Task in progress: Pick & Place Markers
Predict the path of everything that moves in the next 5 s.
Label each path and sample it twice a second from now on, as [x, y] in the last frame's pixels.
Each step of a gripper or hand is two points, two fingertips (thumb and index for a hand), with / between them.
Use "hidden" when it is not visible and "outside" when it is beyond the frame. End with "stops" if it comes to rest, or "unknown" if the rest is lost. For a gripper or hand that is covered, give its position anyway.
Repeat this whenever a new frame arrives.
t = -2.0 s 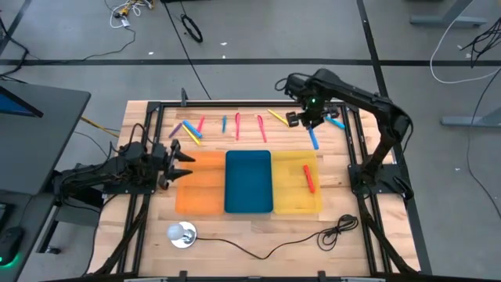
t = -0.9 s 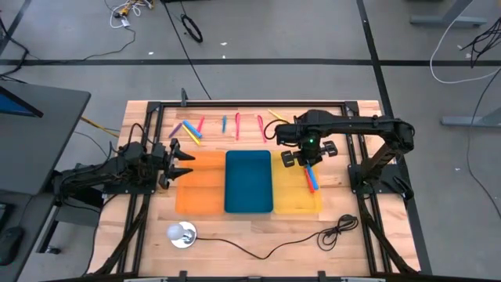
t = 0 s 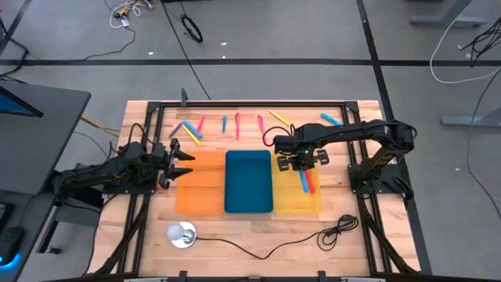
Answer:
robot's right gripper: [299, 170]/[302, 170] [299, 174]/[301, 173] [298, 176]/[301, 176] [296, 177]/[303, 175] [295, 177]/[304, 175] [295, 173]/[303, 171] [299, 169]/[306, 165] [303, 170]/[310, 164] [302, 169]/[308, 164] [302, 163]/[308, 157] [305, 144]/[311, 138]

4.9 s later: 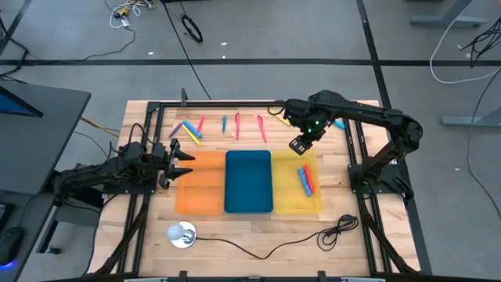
human hand: outside outside outside [384, 280]/[411, 280] [380, 280]/[407, 280] [376, 280]/[403, 280] [368, 266]/[395, 272] outside outside outside outside
robot's right gripper: [304, 147]/[310, 141] [313, 129]/[318, 123] [322, 115]/[328, 110] [326, 107]/[332, 103] [330, 106]/[336, 102] [329, 105]/[335, 101] [326, 110]/[332, 106] [326, 116]/[331, 112] [326, 121]/[330, 116] [327, 123]/[330, 119] [328, 122]/[329, 120]

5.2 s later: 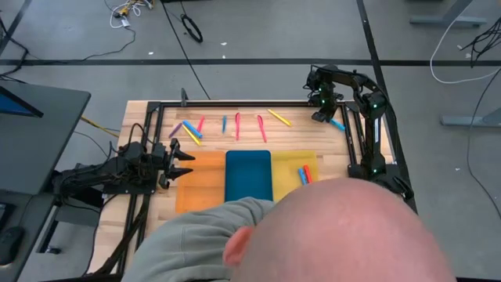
light blue marker: [334, 122] [336, 116] [337, 114] [337, 113] [332, 120] [328, 133] [323, 146] [316, 160] [310, 169] [305, 173] [303, 178]
human hand: outside [368, 259]/[406, 273] [370, 270]/[401, 277] [371, 280]/[398, 280] outside outside outside outside outside outside outside
robot's right gripper: [328, 123]/[330, 121] [330, 114]/[332, 112] [332, 110]/[335, 109] [334, 108]/[337, 107] [326, 111]/[329, 111] [324, 125]/[327, 125] [320, 141]/[324, 141] [312, 153]/[316, 152] [307, 164]/[311, 164] [302, 165]/[305, 165] [294, 172]/[297, 172]

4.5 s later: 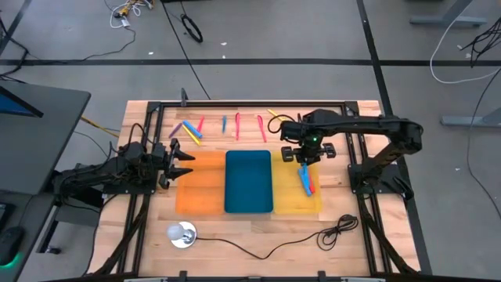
light blue marker: [305, 173] [303, 178] [301, 183] [299, 183] stops
robot's right gripper: [302, 165]/[305, 165] [294, 172]/[297, 172] [298, 178]/[301, 178] [294, 178]/[298, 177] [293, 176]/[299, 175] [290, 176]/[301, 173] [286, 172]/[294, 165] [273, 162]/[277, 153] [261, 151]/[263, 140] [259, 145]/[260, 134] [260, 149]/[260, 137]

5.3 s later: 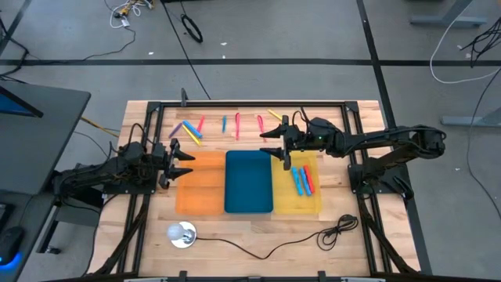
human hand: outside outside outside outside outside outside outside outside [165, 280]/[163, 269] [161, 279]/[166, 258] [164, 276]/[174, 252]
robot's left gripper: [196, 159]/[193, 170] [195, 155]/[193, 165] [191, 145]/[192, 155] [190, 137]/[192, 148] [195, 133]/[198, 149] [192, 139]/[192, 156] [189, 138]/[185, 154] [187, 126]/[182, 141] [193, 110]/[184, 123] [192, 111]/[182, 122] [195, 111]/[186, 121]
robot's right gripper: [260, 149]/[260, 136] [260, 148]/[260, 136] [260, 147]/[260, 135] [272, 132]/[271, 121] [279, 133]/[276, 121] [279, 135]/[276, 123] [279, 135]/[276, 123] [281, 139]/[276, 127] stops

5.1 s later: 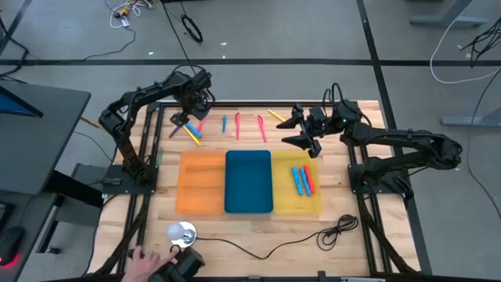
blue marker: [192, 129] [192, 129] [192, 129] [192, 129] [193, 130] [194, 130] [195, 132] [201, 121] [210, 119] [224, 114] [231, 110]
pink pen: [200, 125] hidden hidden hidden hidden [212, 123] stops
human hand: [164, 276]/[176, 251] [164, 280]/[175, 261] [170, 275]/[175, 259] [173, 270]/[174, 257] [170, 270]/[174, 260] [166, 273]/[171, 264] [159, 280]/[164, 273] outside outside outside outside
robot's left gripper: [196, 111]/[188, 121] [192, 125]/[184, 132] [199, 121]/[192, 130] [198, 123]/[192, 132] [199, 123]/[193, 132] [195, 130]/[193, 132] [195, 132]/[194, 134] [201, 120]/[201, 123] [210, 118]/[210, 121] [225, 111]/[225, 115] [235, 109]/[236, 113]
robot's right gripper: [282, 139]/[277, 127] [282, 136]/[278, 124] [281, 136]/[277, 124] [281, 136]/[277, 124] [281, 136]/[277, 123] [281, 134]/[278, 121] [281, 133]/[277, 121] [282, 134]/[277, 122] [282, 132]/[277, 124] [280, 126]/[275, 118] [277, 117]/[276, 104]

